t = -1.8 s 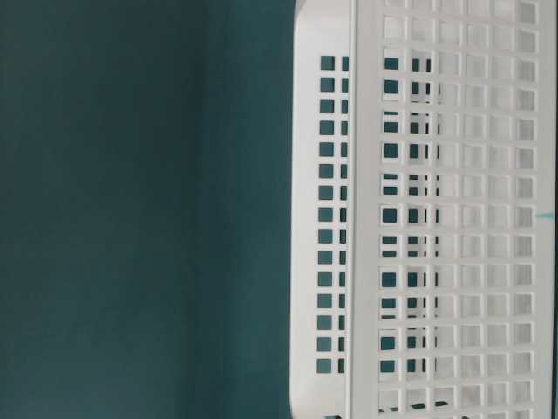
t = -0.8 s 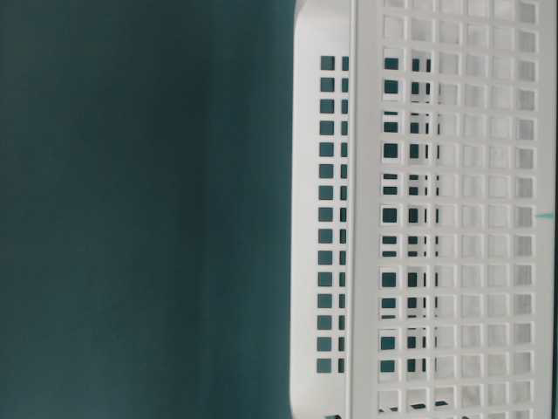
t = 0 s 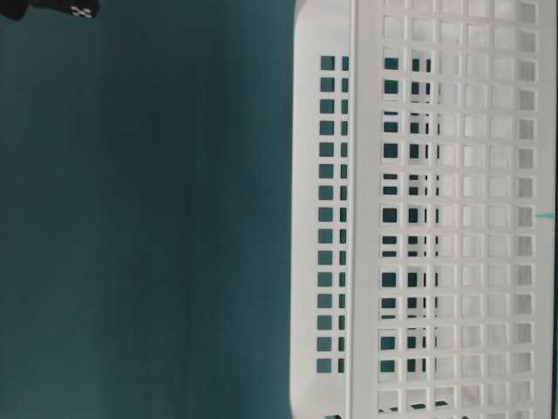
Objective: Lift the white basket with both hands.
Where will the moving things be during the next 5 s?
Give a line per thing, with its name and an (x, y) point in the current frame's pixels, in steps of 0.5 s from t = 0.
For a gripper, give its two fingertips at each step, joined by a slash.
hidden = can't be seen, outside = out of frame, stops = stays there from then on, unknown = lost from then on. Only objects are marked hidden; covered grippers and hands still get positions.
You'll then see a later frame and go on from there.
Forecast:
white plastic basket: (434, 212) (434, 212) (434, 212) (434, 212) (434, 212) (434, 212) (434, 211) (433, 208) (430, 208) (335, 208) (209, 207)
left gripper: outside outside outside outside outside (405, 365)/(415, 417) (413, 374)/(422, 417) (425, 405)/(427, 416) (422, 406)/(423, 417) (326, 410)/(327, 417) outside
right gripper: outside outside outside (290, 14)/(283, 0) (365, 24)/(364, 0) (425, 32)/(429, 0) (432, 27)/(436, 0) (438, 3)/(438, 0) (433, 4)/(433, 0) (340, 6)/(340, 0) outside

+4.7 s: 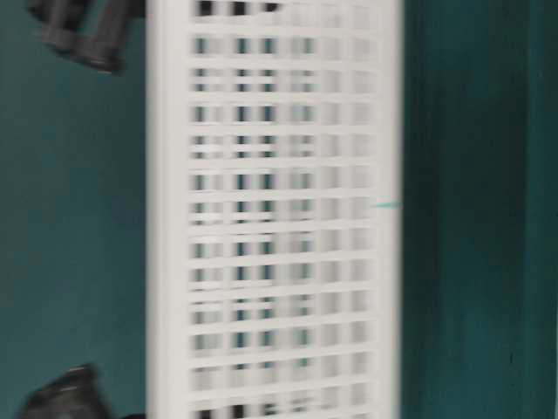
white plastic basket: (275, 208) (168, 207) (61, 206) hidden hidden hidden hidden hidden (38, 208) (115, 211) (264, 217)
left gripper: (265, 412)/(267, 417) outside outside outside outside outside outside outside outside (96, 417)/(96, 417) (265, 417)/(265, 417)
right gripper: (282, 7)/(282, 0) outside outside outside outside outside outside outside outside (104, 11)/(104, 1) (282, 7)/(282, 0)

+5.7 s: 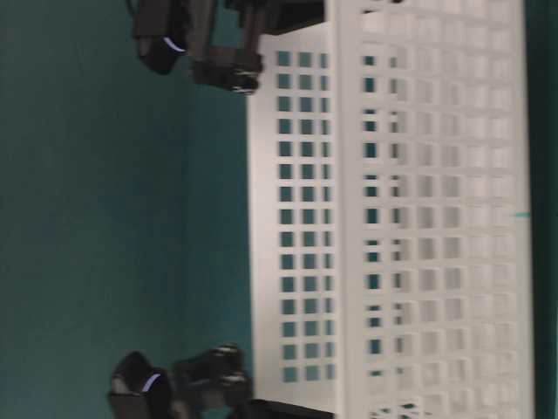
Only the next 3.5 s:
white plastic basket: (401, 212) (424, 212) (427, 213) (432, 212) stops
left gripper: (398, 417)/(398, 417) (427, 417)/(427, 417) (427, 417)/(427, 417) (420, 387)/(427, 417) (413, 376)/(420, 417) outside outside outside
right gripper: (408, 0)/(408, 0) (438, 0)/(438, 0) (445, 1)/(445, 0) (446, 10)/(445, 0) (425, 47)/(439, 0) outside outside outside

